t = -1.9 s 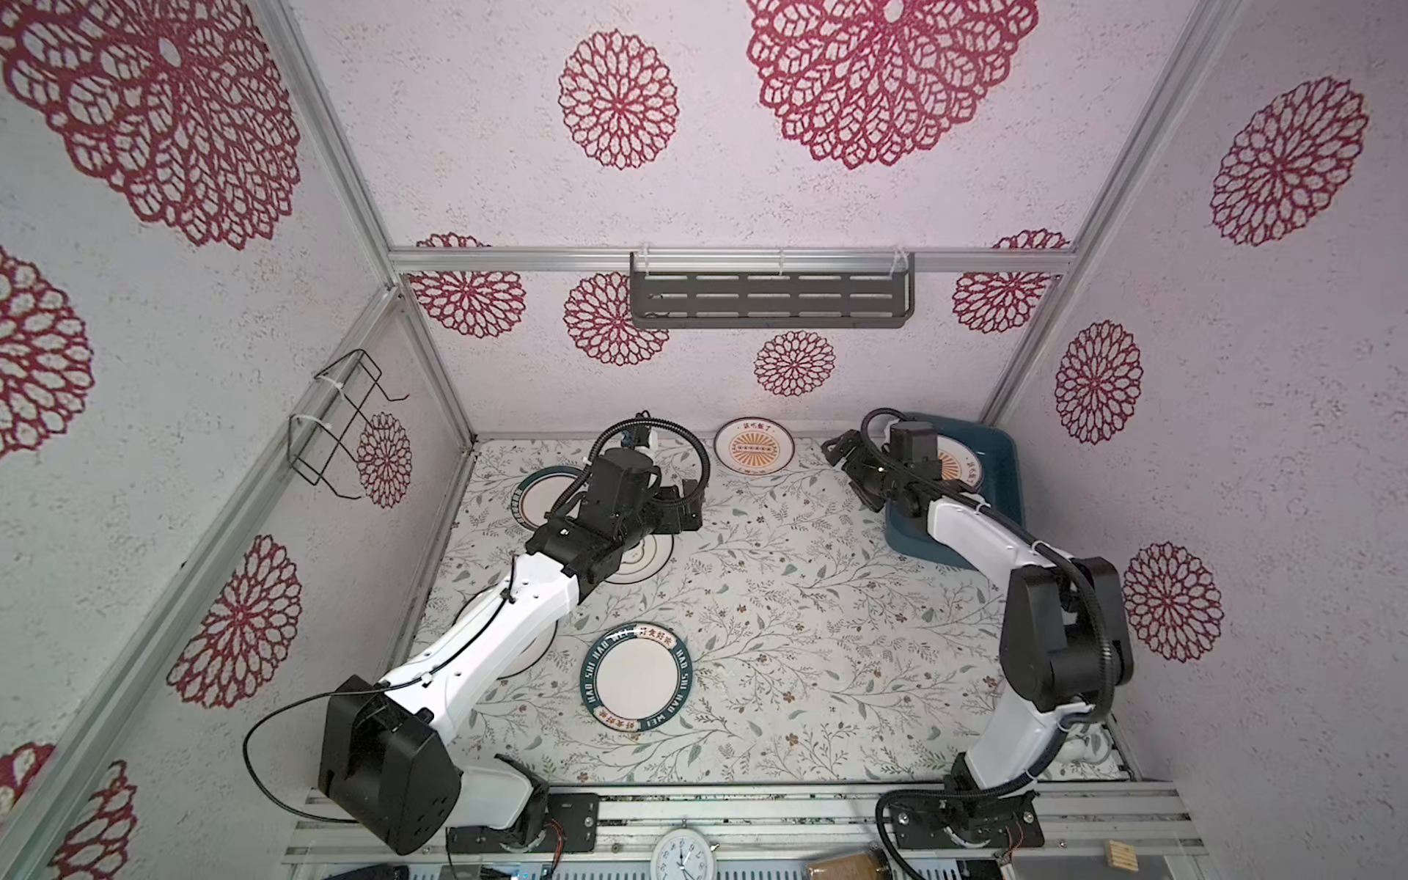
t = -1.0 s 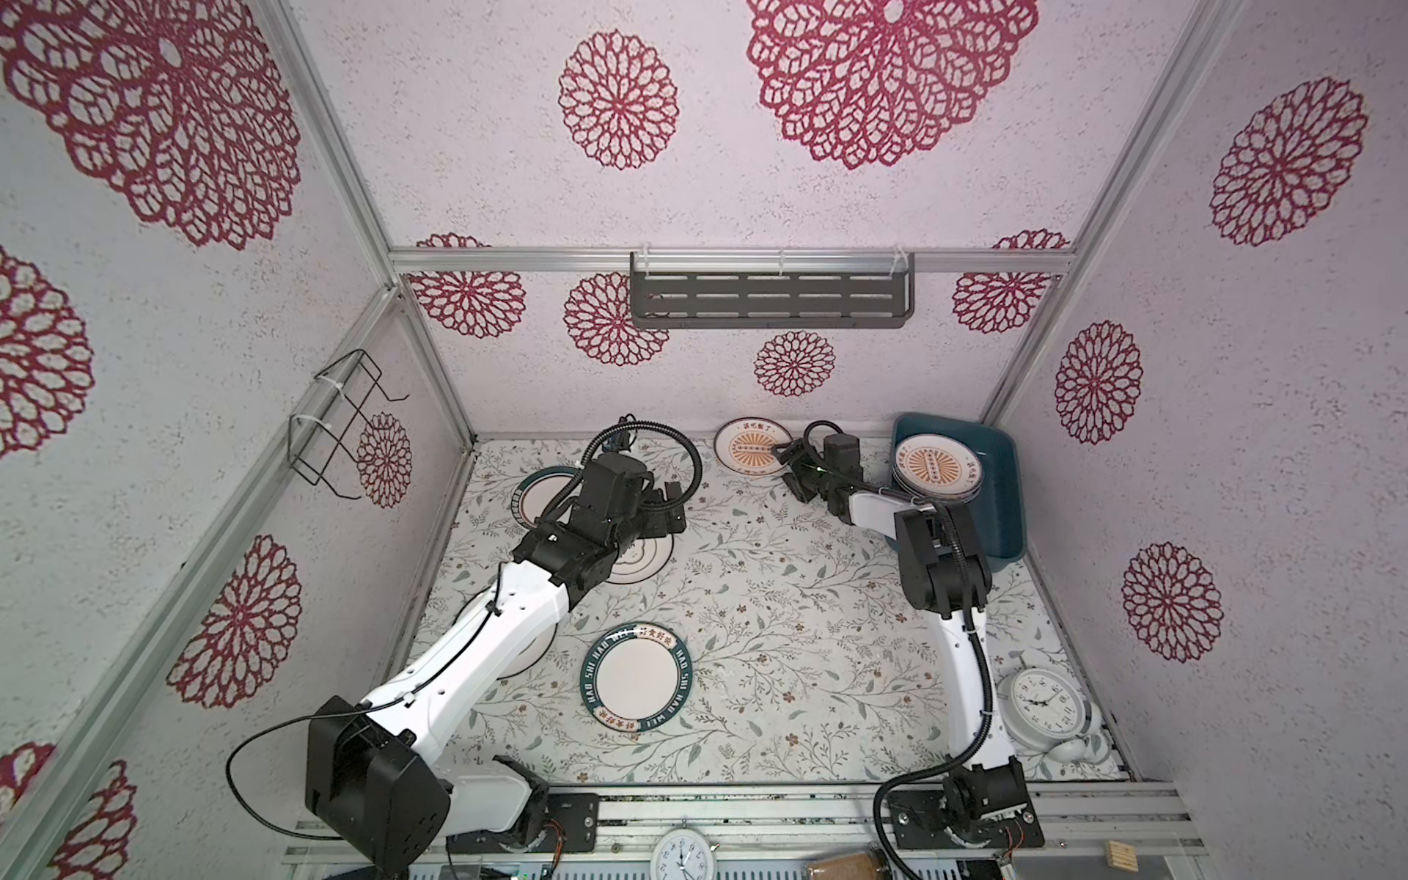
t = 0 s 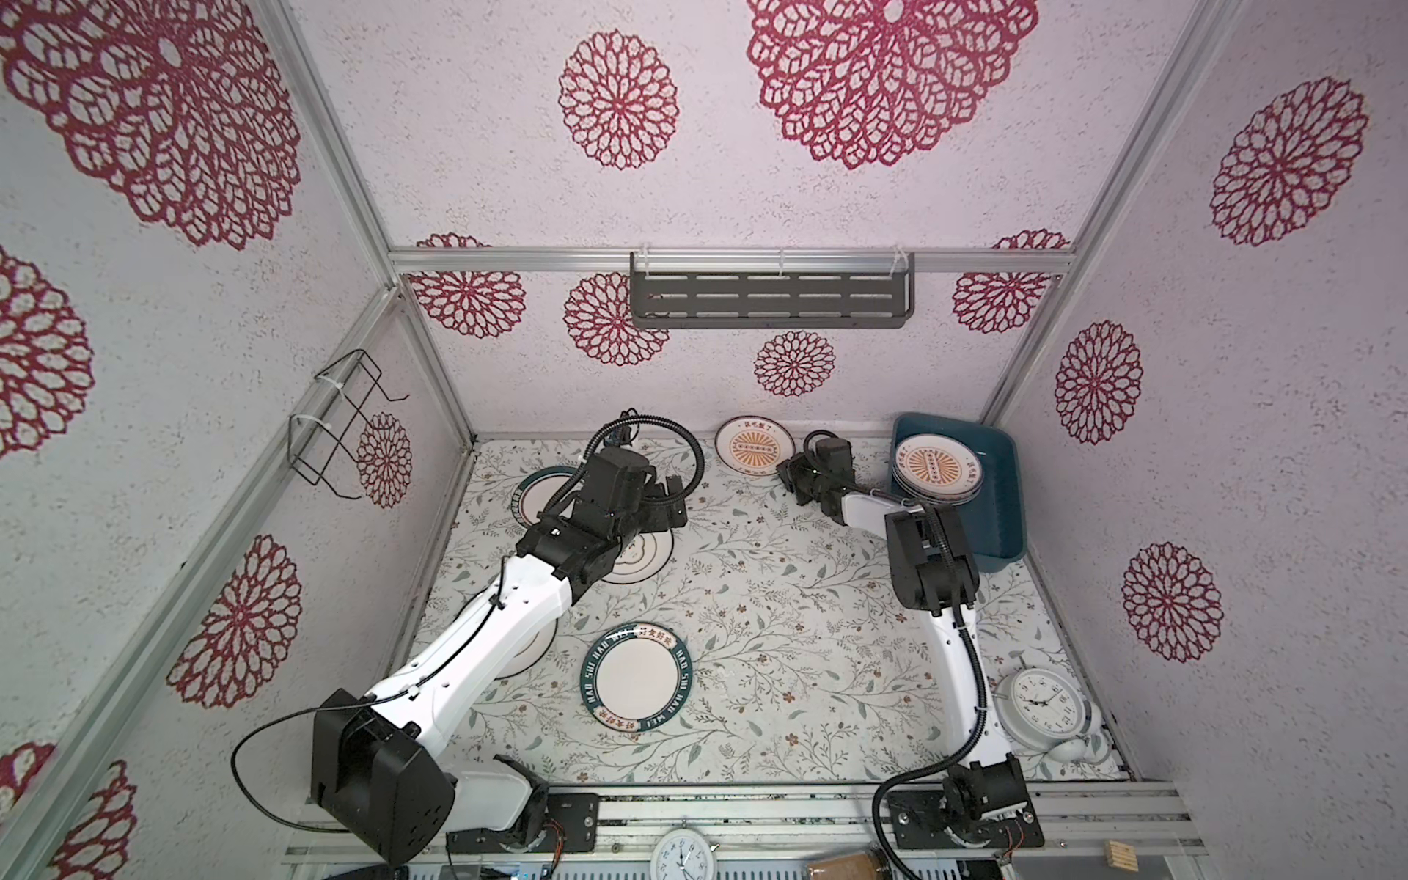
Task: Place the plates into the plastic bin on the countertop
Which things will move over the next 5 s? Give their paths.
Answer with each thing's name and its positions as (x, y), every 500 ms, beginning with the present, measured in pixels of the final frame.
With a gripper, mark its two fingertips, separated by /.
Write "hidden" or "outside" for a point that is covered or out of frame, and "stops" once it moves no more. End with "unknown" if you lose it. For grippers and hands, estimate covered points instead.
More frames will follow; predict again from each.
orange sunburst plate: (755, 447) (761, 473) (774, 487) (812, 479) (872, 467) (922, 459) (943, 466) stops
left gripper: (682, 480)/(684, 524) (683, 483)/(687, 527) (713, 476)/(715, 518) (749, 457)/(747, 497) (768, 440)/(764, 474) (763, 429)/(763, 461) (741, 423)/(741, 457) (722, 418)/(721, 454) (707, 429)/(707, 466) (676, 462)/(680, 502) (635, 508)/(645, 546)
right gripper: (779, 464)/(781, 473) (790, 488)/(792, 495) (807, 503)/(809, 510) (846, 499)/(846, 505) (902, 486)/(903, 493) (948, 475)/(950, 482) (965, 474)/(965, 482) (961, 462)/(963, 479) (933, 458)/(938, 485) (868, 466)/(869, 489) (783, 504)/(781, 525)

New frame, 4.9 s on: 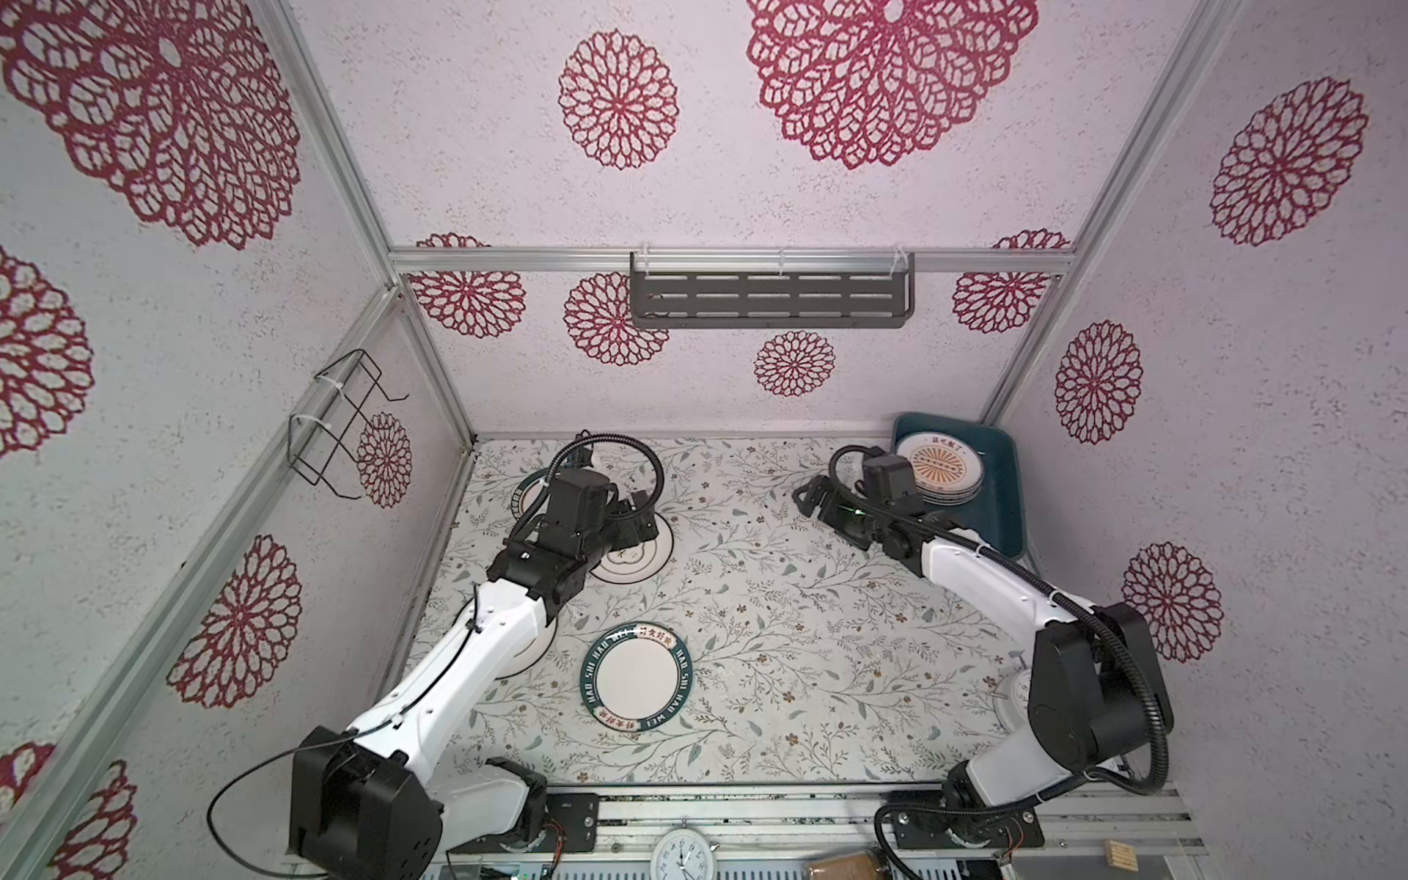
plate with lettered green rim: (636, 675) (636, 675) (636, 675) (636, 675) (636, 675) (638, 662) (658, 639) (703, 574) (751, 515) (818, 467) (906, 433)
left gripper: (647, 495)/(656, 535) (587, 559)/(605, 592) (576, 614)/(590, 640) (581, 651)/(590, 675) (616, 653)/(625, 675) (627, 645)/(636, 664) (631, 625)/(641, 647) (672, 556)/(679, 583) (733, 493)/(734, 526) (768, 462)/(766, 499) (799, 429)/(796, 455)
right gripper: (803, 488)/(801, 510) (702, 565)/(702, 585) (678, 603)/(673, 625) (669, 642)/(664, 660) (664, 647)/(662, 662) (673, 651)/(671, 662) (693, 631)/(690, 641) (734, 574)/(733, 582) (778, 526)/(778, 532) (841, 487)/(841, 493) (922, 458)/(922, 464)

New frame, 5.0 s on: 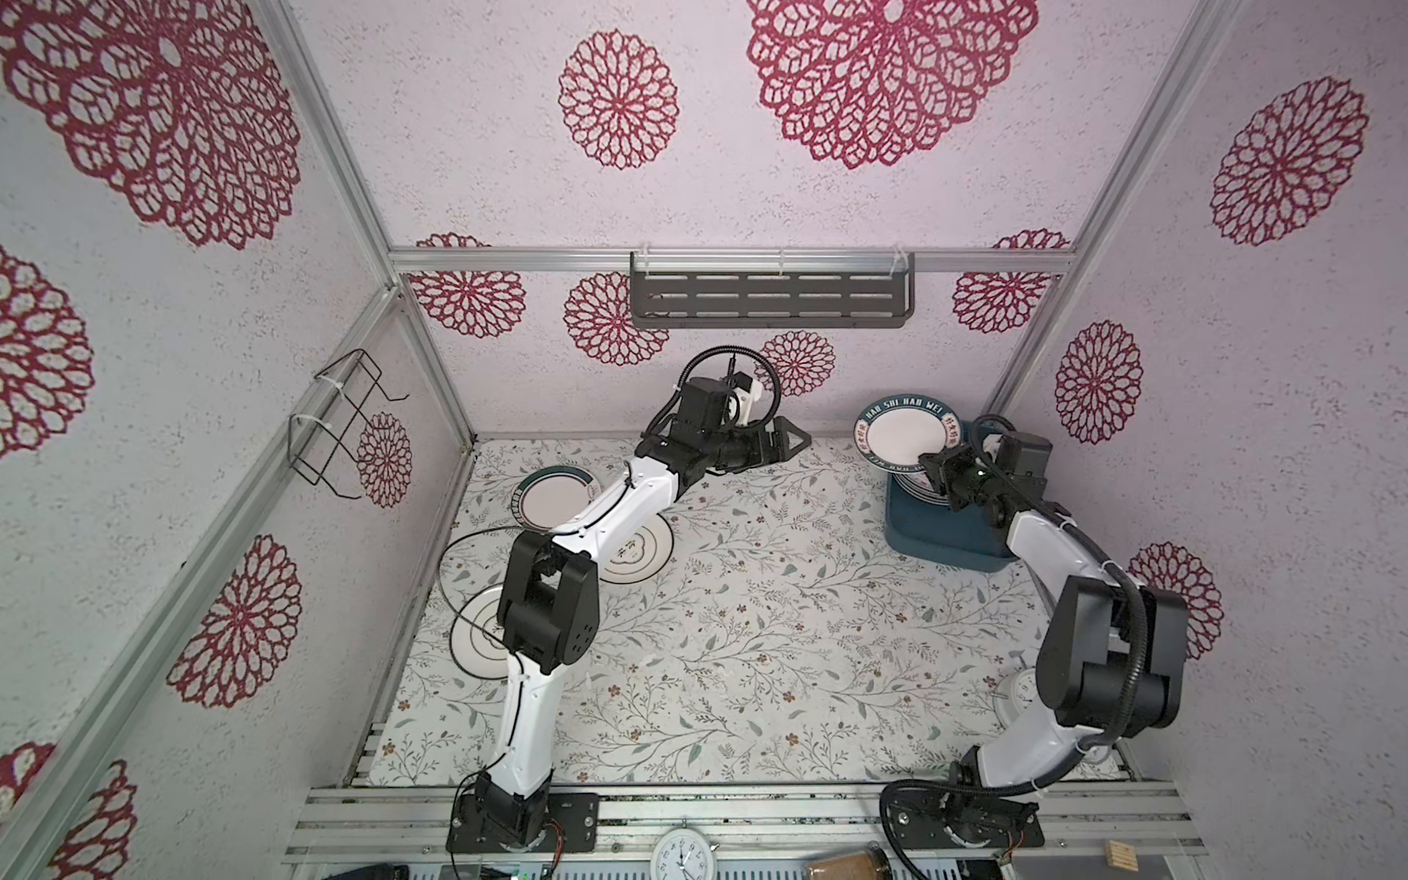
plate with lettered green rim: (906, 433) (935, 447) (946, 455) stops
left gripper: (799, 429)/(796, 455) (748, 408)/(751, 433) (720, 404)/(726, 429) (709, 416)/(714, 440) (679, 428)/(689, 452) (632, 463)/(644, 489) (588, 512)/(599, 535) (571, 535)/(581, 557) (580, 532)/(589, 552) (583, 519)/(591, 540) (576, 504)/(585, 526)
right gripper: (922, 458)/(922, 464) (949, 465)/(949, 472) (958, 463)/(961, 477) (949, 454)/(957, 480) (933, 445)/(948, 480) (887, 454)/(898, 487) (758, 477)/(757, 500) (677, 505)/(672, 519) (660, 516)/(656, 528) (656, 524)/(655, 532) (658, 530)/(658, 537)

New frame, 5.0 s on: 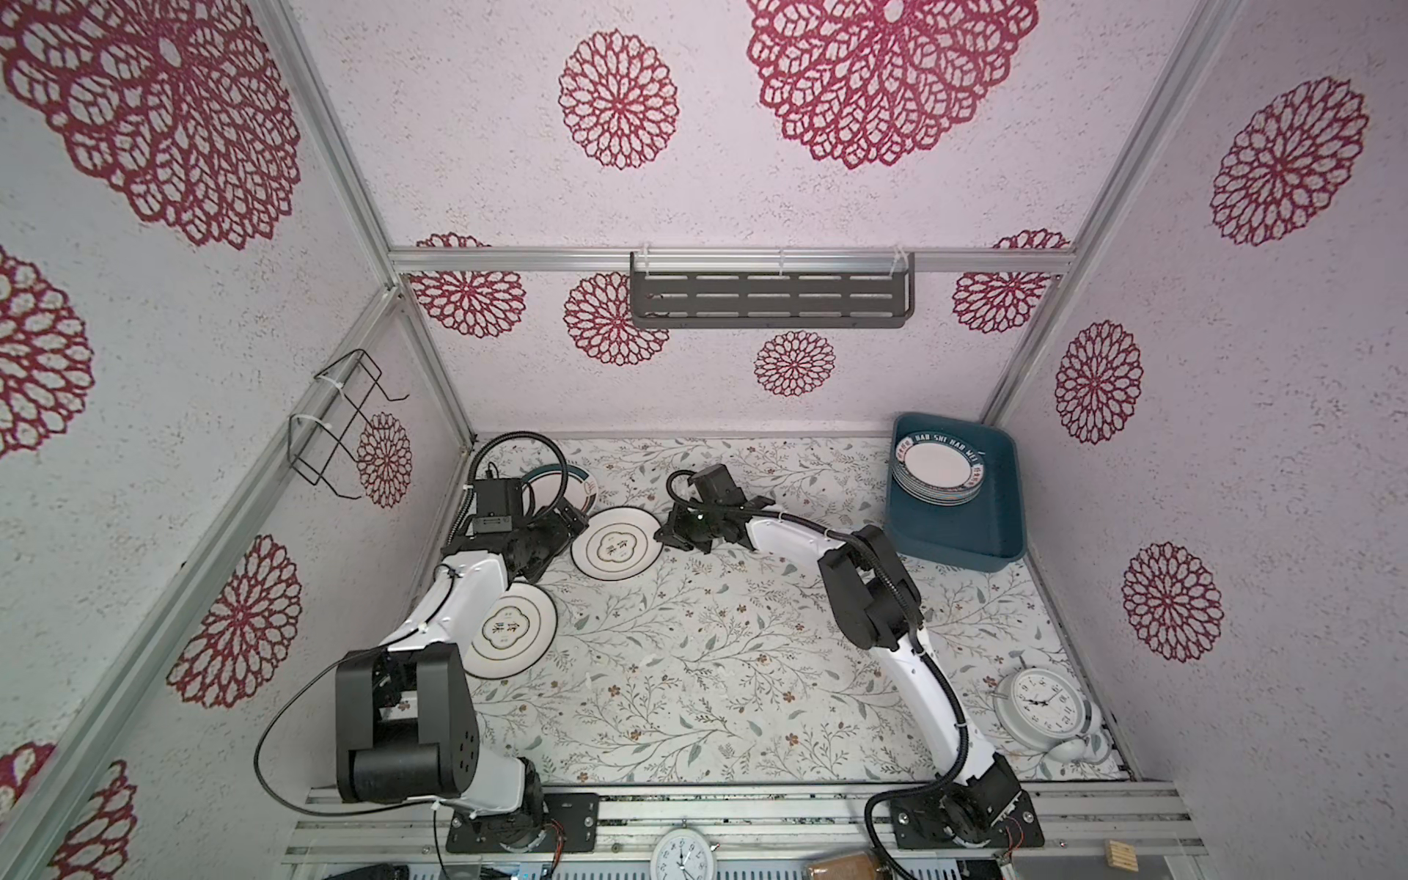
white plate with thin dark rings: (616, 541) (662, 535) (719, 506) (790, 463) (862, 425) (911, 440) (935, 451) stops
left gripper: (576, 504)/(585, 526) (592, 504)/(601, 530) (658, 491)/(667, 521) (720, 459)/(725, 488) (777, 433)/(777, 462) (781, 409)/(781, 440) (759, 405)/(759, 436) (752, 407)/(754, 436) (743, 418)/(745, 445) (729, 431)/(729, 463) (702, 451)/(703, 485)
right gripper: (658, 530)/(658, 537) (704, 524)/(704, 530) (761, 506)/(761, 513) (832, 469)/(832, 476) (902, 438)/(902, 444) (946, 453)/(946, 460) (970, 462)/(970, 469) (972, 464)/(972, 472) (968, 455)/(978, 482) (966, 464)/(979, 492) (940, 480)/(955, 506)

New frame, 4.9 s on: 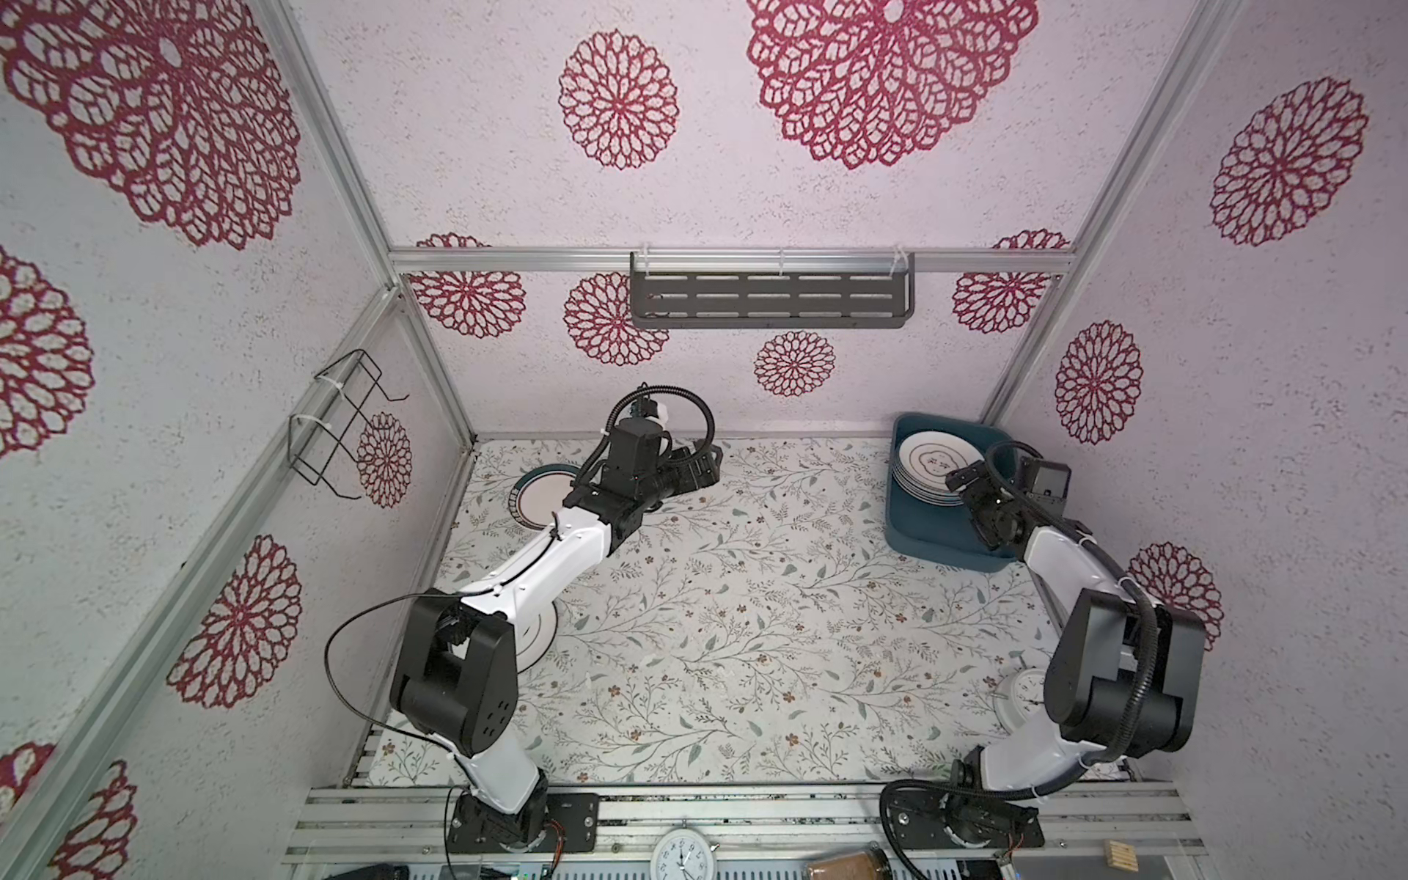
white plate with thin dark rings: (504, 629) (504, 629) (504, 629) (504, 629) (504, 629) (504, 629) (532, 597) (575, 561) (589, 556) (609, 544) (672, 494)
left gripper: (717, 447)/(717, 482) (641, 470)/(645, 500) (555, 515)/(561, 540) (485, 590)/(486, 613) (471, 617)/(468, 639) (477, 614)/(473, 636) (508, 580)/(508, 596) (546, 553)/(550, 564) (551, 569)/(553, 578) (571, 560)/(571, 566) (629, 504)/(629, 511)
right gripper: (950, 477)/(968, 504) (896, 492)/(901, 516) (812, 495)/(810, 518) (659, 509)/(659, 529) (626, 545)/(624, 563) (645, 546)/(643, 564) (656, 540)/(653, 558) (669, 526)/(667, 542) (679, 532)/(677, 547) (704, 520)/(704, 535) (735, 492)/(739, 511)

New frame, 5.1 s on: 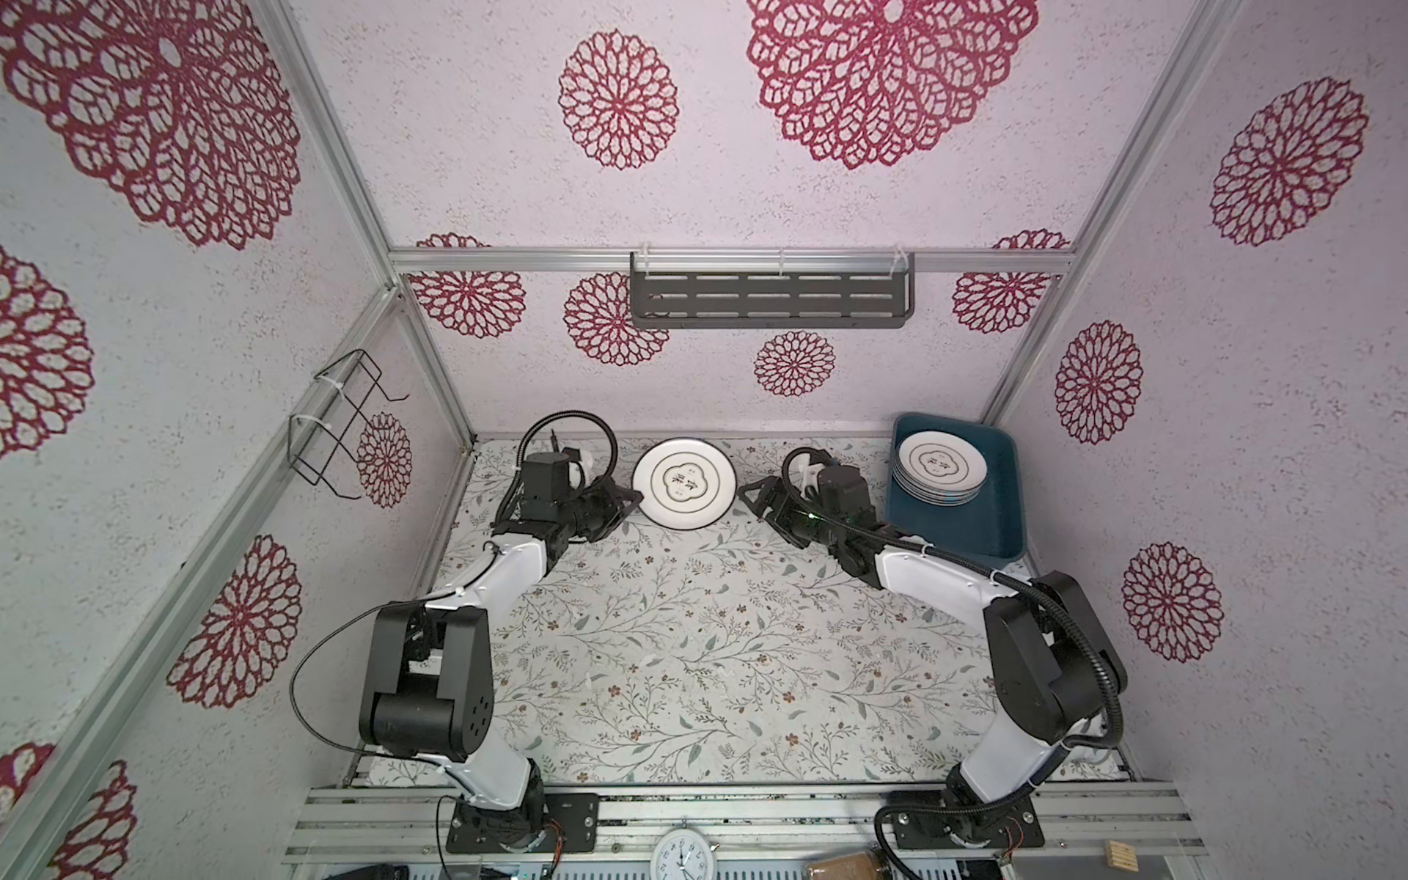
white plate with thin dark rings: (684, 484) (737, 480) (746, 480) (800, 475) (854, 469) (913, 460) (938, 452) stops
left gripper: (640, 493)/(640, 499) (691, 482)/(691, 488) (700, 480)/(697, 493) (717, 464)/(714, 483) (733, 447)/(731, 474) (752, 436)/(750, 469) (753, 428)/(752, 460) (740, 423)/(740, 454) (732, 426)/(732, 455) (698, 433)/(704, 463) (620, 458)/(635, 486)
right gripper: (741, 486)/(746, 506) (777, 486)/(779, 502) (790, 493)/(790, 502) (841, 492)/(841, 500) (893, 491)/(893, 498) (945, 486)/(945, 492) (965, 473)/(965, 480) (968, 473)/(968, 481) (965, 462)/(970, 487) (958, 455)/(967, 487) (907, 451)/(918, 480)

